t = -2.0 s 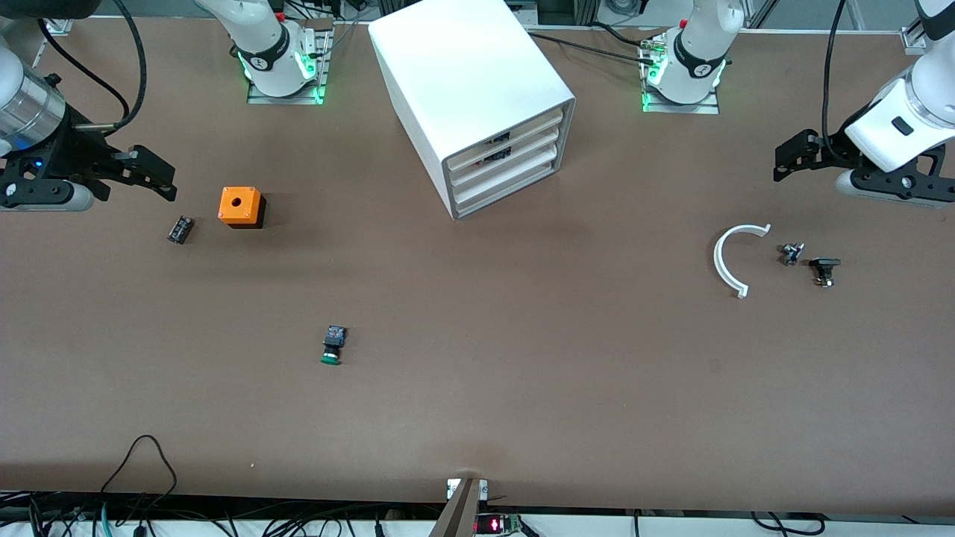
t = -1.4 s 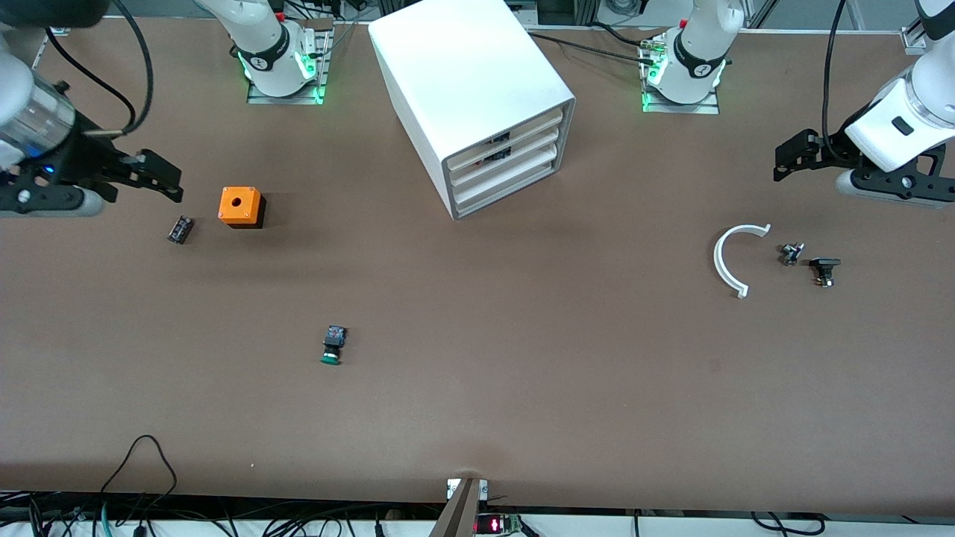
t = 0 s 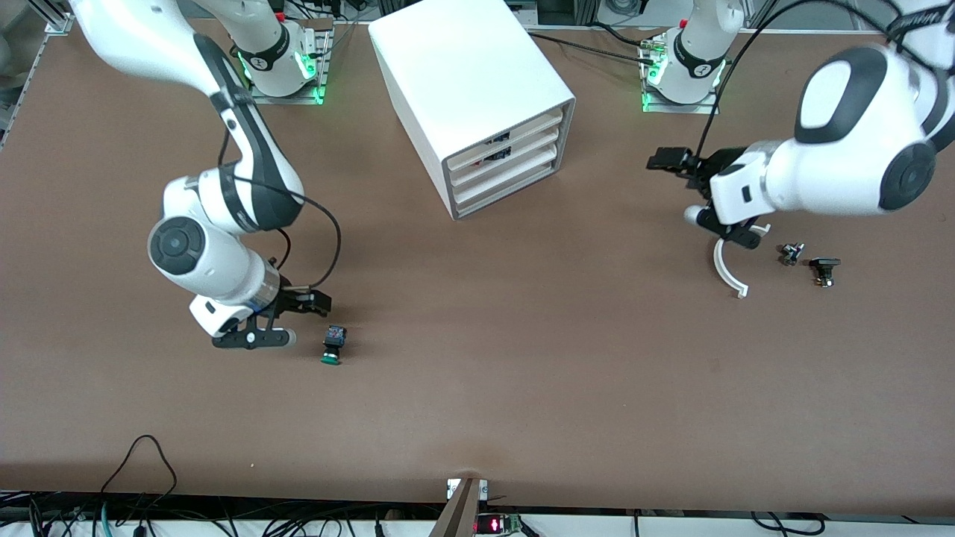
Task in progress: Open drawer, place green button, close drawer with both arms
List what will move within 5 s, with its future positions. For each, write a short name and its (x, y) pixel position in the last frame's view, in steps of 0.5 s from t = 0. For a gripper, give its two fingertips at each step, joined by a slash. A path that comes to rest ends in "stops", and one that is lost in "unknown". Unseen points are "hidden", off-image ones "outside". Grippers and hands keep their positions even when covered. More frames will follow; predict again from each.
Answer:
green push button: (334, 345) (334, 345) (334, 345) (334, 345) (336, 347) (345, 353) (355, 348) (369, 336) (409, 309) (471, 266) (500, 243)
white drawer: (488, 155) (488, 155) (488, 155) (488, 155) (488, 155) (488, 155) (488, 155) (490, 157) (506, 176) (521, 198) (524, 203)
robot's left gripper: (650, 163)/(687, 181) (604, 193)/(625, 215) (559, 202)/(567, 223) (544, 176)/(547, 196) (544, 167)/(544, 188) (537, 161)/(538, 179) (525, 155)/(526, 168) (524, 161)/(525, 164) (541, 191)/(542, 194) (557, 215)/(557, 217) (563, 224)/(566, 235)
robot's right gripper: (278, 313)/(322, 312) (299, 330)/(339, 331) (313, 337)/(351, 338) (323, 339)/(347, 339) (329, 342)/(345, 343) (340, 343)/(357, 345) (356, 329)/(373, 336) (376, 316)/(391, 326) (417, 290)/(431, 303) (476, 252)/(489, 266) (510, 225)/(521, 240)

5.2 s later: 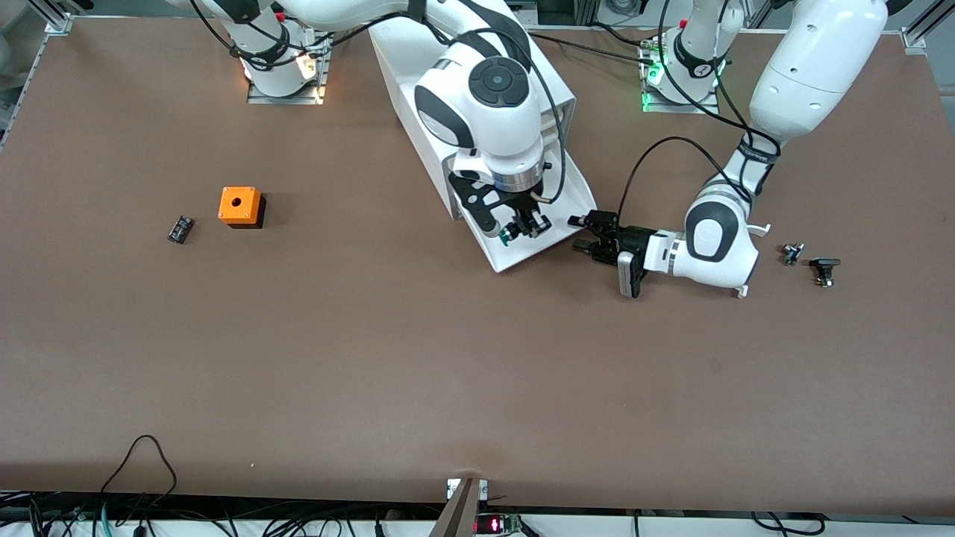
green push button: (515, 231) (527, 234) (529, 235) (532, 236) (533, 237) (533, 237) (533, 237) (533, 237) (528, 232) (514, 213) (501, 190)
white drawer: (525, 206) (525, 206) (525, 206) (525, 206) (525, 206) (525, 206) (525, 206) (525, 206) (521, 200) (508, 182) (495, 162)
robot's left gripper: (568, 221)/(572, 242) (608, 217)/(618, 238) (635, 228)/(663, 238) (670, 244)/(712, 255) (688, 272)/(736, 285) (670, 294)/(718, 290) (592, 299)/(630, 282) (552, 278)/(584, 262) (534, 259)/(570, 245) (513, 235)/(549, 222) (498, 211)/(533, 198)
robot's right gripper: (522, 219)/(533, 234) (531, 227)/(540, 241) (535, 226)/(544, 239) (532, 222)/(547, 246) (504, 243)/(526, 276) (431, 268)/(464, 301) (343, 290)/(383, 317) (282, 296)/(329, 314) (206, 276)/(260, 287) (142, 246)/(199, 253) (125, 204)/(182, 211)

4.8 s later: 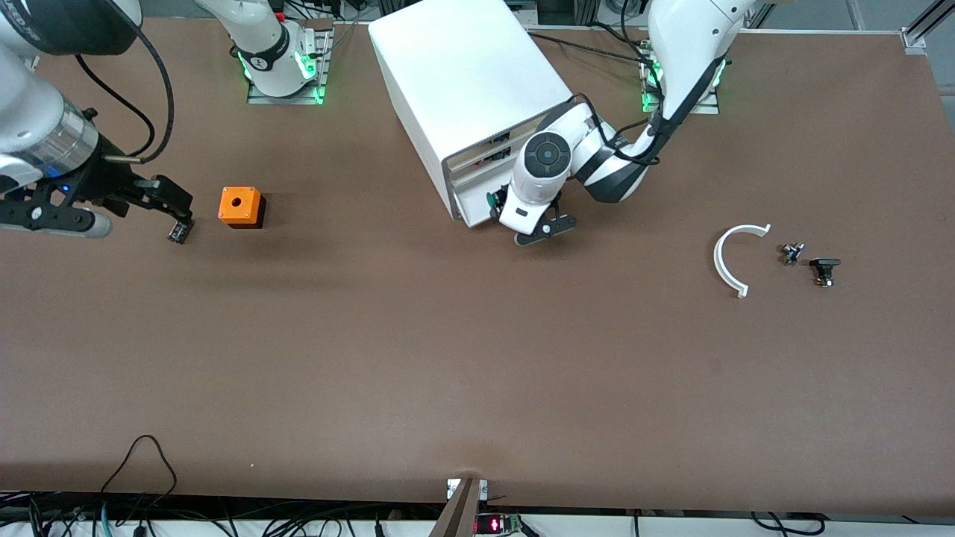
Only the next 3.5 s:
robot's left gripper: (503, 218)/(538, 205) (492, 201)/(526, 186) (489, 194)/(523, 179) (488, 192)/(522, 178) (515, 219)/(555, 210) (589, 252)/(635, 253) (676, 260)/(729, 269) (742, 229)/(797, 243)
robot's right gripper: (128, 214)/(186, 221) (118, 200)/(176, 208) (107, 190)/(164, 198) (107, 191)/(165, 196) (108, 192)/(165, 196) (103, 191)/(161, 196) stops

